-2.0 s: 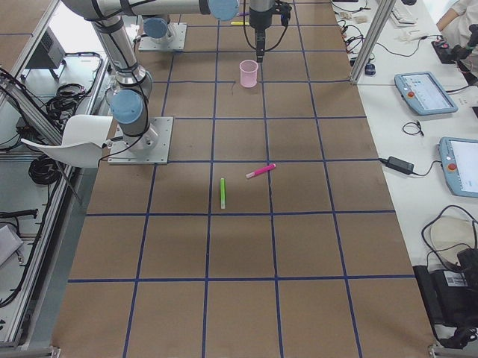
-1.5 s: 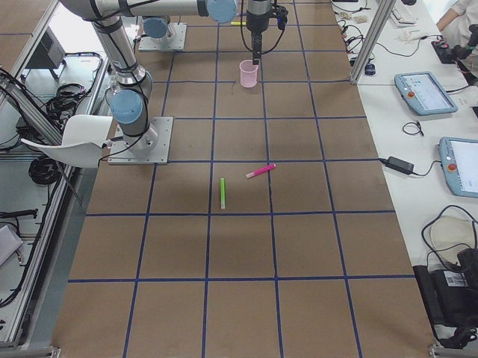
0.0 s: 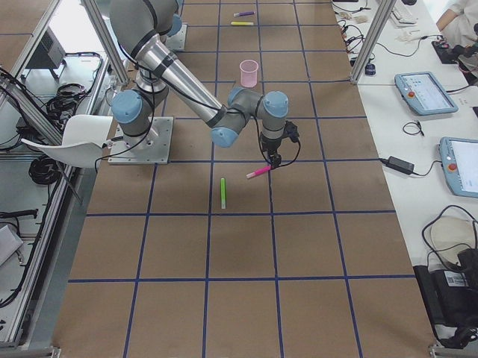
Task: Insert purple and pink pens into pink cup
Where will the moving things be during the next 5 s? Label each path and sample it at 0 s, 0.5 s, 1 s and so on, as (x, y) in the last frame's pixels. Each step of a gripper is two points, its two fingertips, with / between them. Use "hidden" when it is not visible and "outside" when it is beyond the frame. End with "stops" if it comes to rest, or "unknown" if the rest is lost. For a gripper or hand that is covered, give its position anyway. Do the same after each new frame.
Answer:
pink pen: (261, 171) (261, 171) (261, 171) (262, 160) (266, 123) (271, 86) (268, 67) (260, 62) (253, 58) (252, 63) (251, 69)
right gripper: (276, 167)/(273, 163) (275, 168)/(272, 164) (274, 169)/(272, 165) (274, 158)/(272, 154) (278, 118)/(275, 115) (281, 78)/(279, 76) (277, 59)/(275, 56) (268, 54)/(266, 52) (261, 51)/(259, 48) (267, 55)/(264, 51) (272, 58)/(270, 54)

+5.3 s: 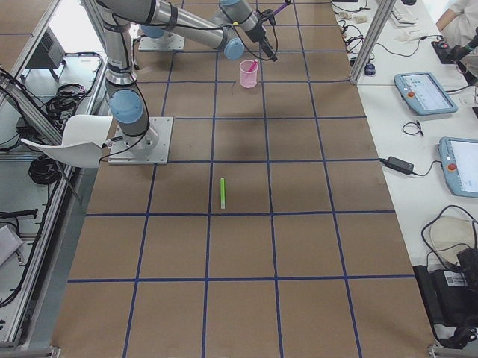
purple pen: (280, 9) hidden hidden hidden (249, 63) (249, 66) (249, 70) stops
right gripper: (275, 60)/(273, 56) (270, 64)/(268, 59) (265, 68)/(264, 63) (263, 67)/(263, 62) (262, 65)/(262, 61) (262, 65)/(262, 60) (262, 65)/(262, 60) (260, 65)/(260, 60) stops
left gripper: (290, 4)/(288, 2) (278, 20)/(277, 17) (267, 36)/(266, 33) (261, 46)/(260, 43) (257, 55)/(255, 52) (258, 54)/(256, 50) (260, 54)/(258, 48) outside outside outside outside

